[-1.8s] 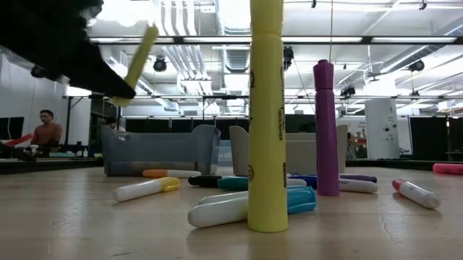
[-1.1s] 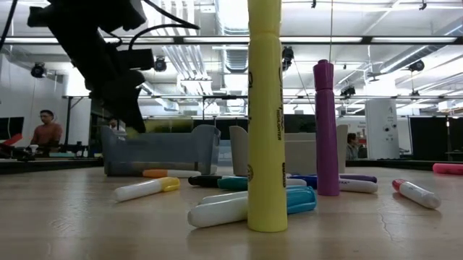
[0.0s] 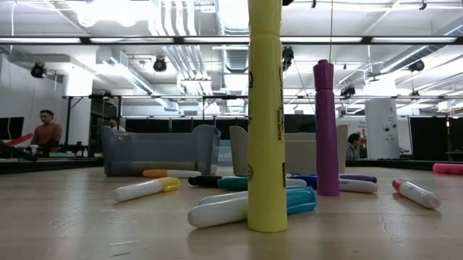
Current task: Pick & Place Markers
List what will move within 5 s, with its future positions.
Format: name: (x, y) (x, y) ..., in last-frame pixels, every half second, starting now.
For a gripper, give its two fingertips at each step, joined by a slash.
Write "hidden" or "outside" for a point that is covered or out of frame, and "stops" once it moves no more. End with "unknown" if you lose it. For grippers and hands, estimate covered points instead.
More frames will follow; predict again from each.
yellow highlighter: (267, 107) (267, 107) (267, 107) (267, 107) (258, 99) (249, 90) hidden hidden hidden hidden hidden
robot's right gripper: outside outside outside/(251, 3) (250, 9)/(258, 50) (257, 28)/(260, 45) outside outside outside outside outside outside

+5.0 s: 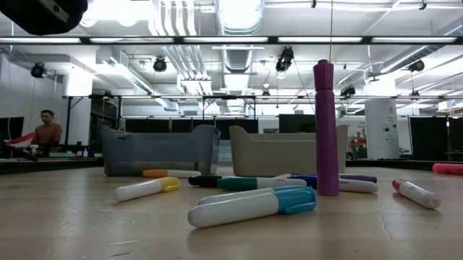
yellow highlighter: hidden (161, 74) (165, 118) (169, 152) (170, 157) stops
purple highlighter: (326, 128) (326, 128) (326, 128) (326, 128) (326, 128) (326, 128) (326, 128) (326, 128) (326, 128) (326, 128) (287, 141)
robot's left gripper: outside (137, 72)/(138, 71) (145, 130)/(147, 130) (157, 112)/(164, 107) outside outside outside outside outside outside outside
robot's right gripper: outside outside outside outside outside outside/(251, 3) (286, 38)/(298, 45) (299, 52)/(319, 64) (320, 82)/(339, 90) (321, 83)/(333, 88) (313, 84)/(315, 86)

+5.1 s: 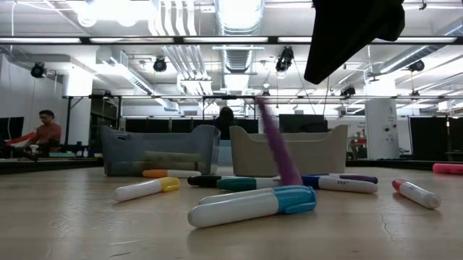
purple highlighter: (278, 144) (271, 154) (264, 164) (260, 170) (259, 170) (246, 160) (203, 104) (164, 56) (171, 101) (168, 143) (167, 166)
robot's right gripper: (310, 83)/(312, 84) (310, 83)/(311, 83) (223, 56)/(231, 62) (241, 126)/(258, 130) (248, 169)/(265, 170) (244, 180)/(255, 180) (194, 117)/(201, 119) (154, 52)/(160, 50) (166, 106)/(172, 107) (156, 106)/(170, 115) (148, 16)/(159, 28)

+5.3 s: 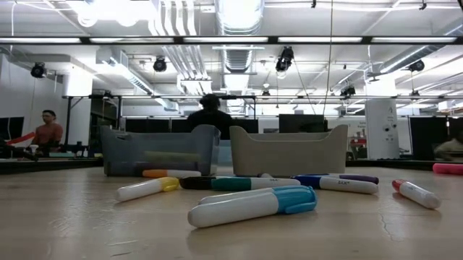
red highlighter: hidden hidden hidden hidden (435, 90) hidden hidden hidden (130, 6) (161, 87) (158, 128)
robot's left gripper: outside outside outside outside outside outside outside outside (142, 13)/(140, 5) (152, 98)/(154, 98) (155, 120)/(158, 120)

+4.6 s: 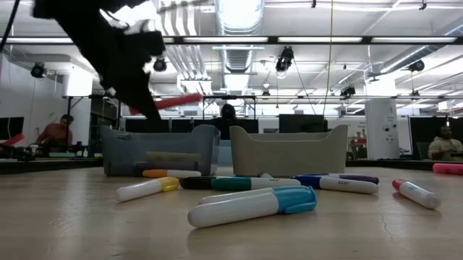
red highlighter: (166, 104) (156, 134) (150, 157) stops
robot's left gripper: (154, 109)/(155, 109) (154, 121)/(158, 121) (161, 111)/(168, 108) (183, 73)/(187, 61) outside outside outside outside outside outside outside

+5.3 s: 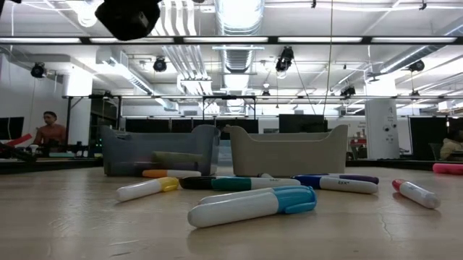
teal highlighter: hidden hidden hidden (168, 74) (167, 98) (164, 124) (161, 133) hidden hidden hidden hidden
robot's left gripper: outside outside outside (167, 73)/(169, 73) (159, 108)/(161, 109) (152, 119)/(154, 119) (149, 117)/(154, 118) (161, 93)/(161, 86) outside outside outside
robot's right gripper: outside outside outside outside outside outside outside outside (336, 106)/(331, 109) (419, 135)/(410, 135) (430, 138)/(425, 136)

